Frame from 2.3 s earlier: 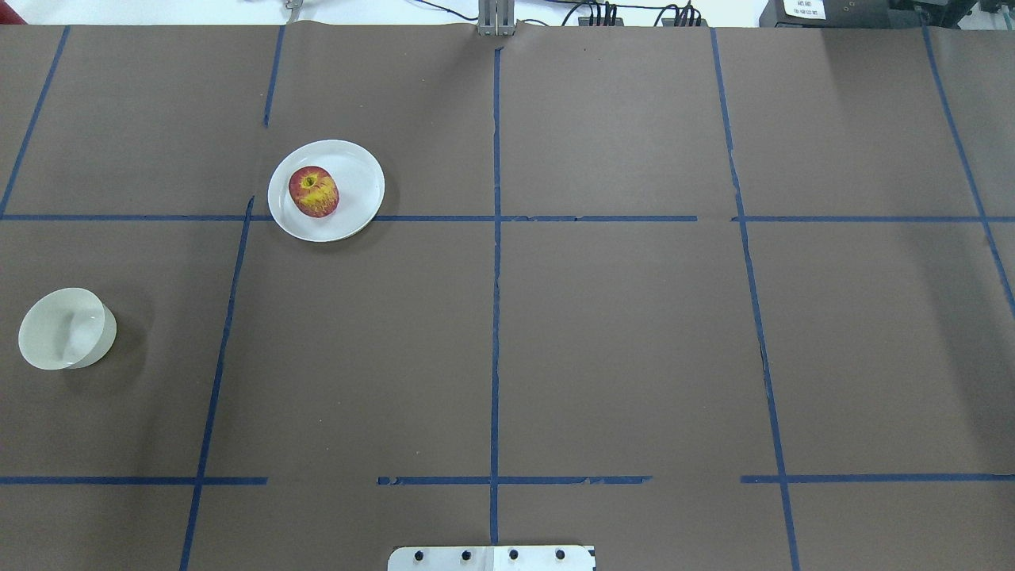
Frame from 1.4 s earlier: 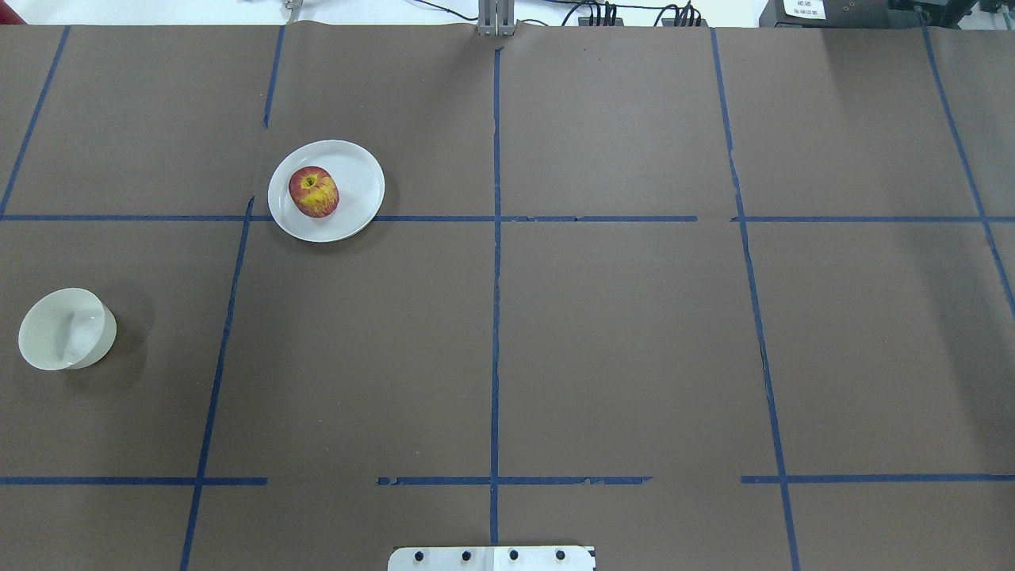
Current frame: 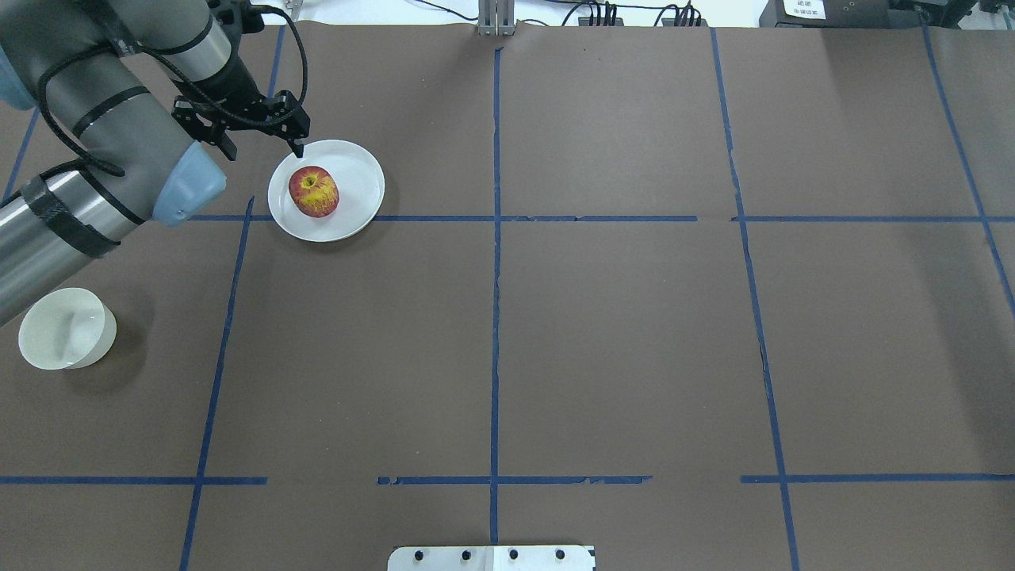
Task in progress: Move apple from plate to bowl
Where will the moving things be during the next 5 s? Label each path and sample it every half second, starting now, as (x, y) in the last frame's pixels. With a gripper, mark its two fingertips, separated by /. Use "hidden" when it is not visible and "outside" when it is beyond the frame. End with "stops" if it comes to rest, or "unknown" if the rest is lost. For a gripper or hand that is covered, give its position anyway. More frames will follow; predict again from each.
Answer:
red-yellow apple: (314, 192) (314, 192) (314, 192) (314, 192) (314, 192) (313, 189) (284, 163) (199, 194) (95, 249) (47, 282) (46, 296)
robot's left gripper: (237, 155)/(298, 153) (272, 171)/(329, 168) (283, 179)/(338, 176) (286, 184)/(340, 182) (290, 190)/(343, 188) (296, 195)/(339, 194) (271, 158)/(315, 158) (196, 184)/(244, 184) (72, 246)/(122, 250) (20, 289)/(69, 292) (15, 300)/(64, 303)

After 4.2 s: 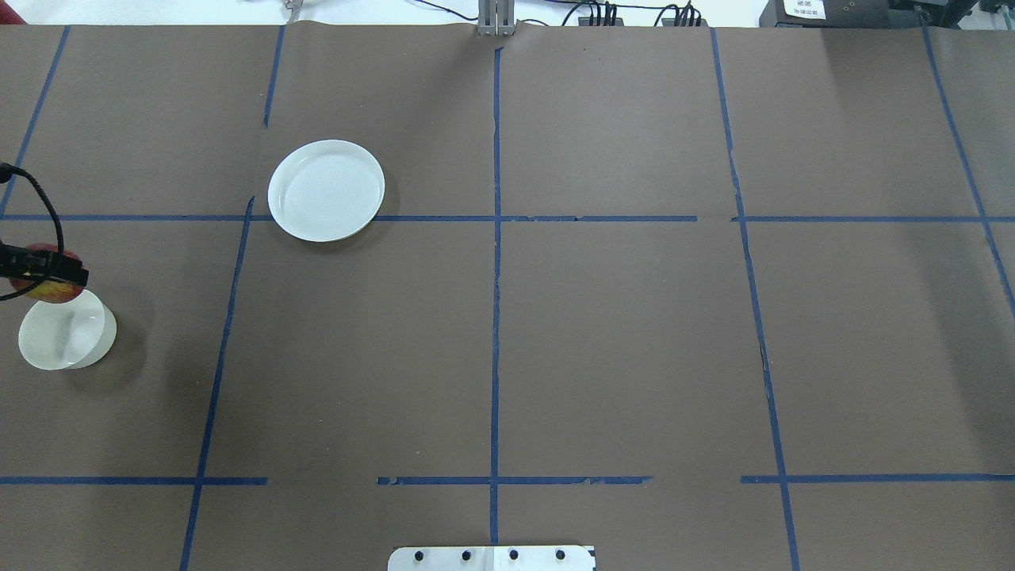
red-yellow apple: (48, 274) (47, 289) (45, 303) (44, 317) (62, 320) stops
robot's left gripper: (34, 273)/(84, 277) (18, 295)/(67, 298) (16, 304)/(65, 307) (28, 317)/(76, 320) (18, 318)/(81, 324) (29, 306)/(90, 312) outside/(62, 167) outside outside outside outside

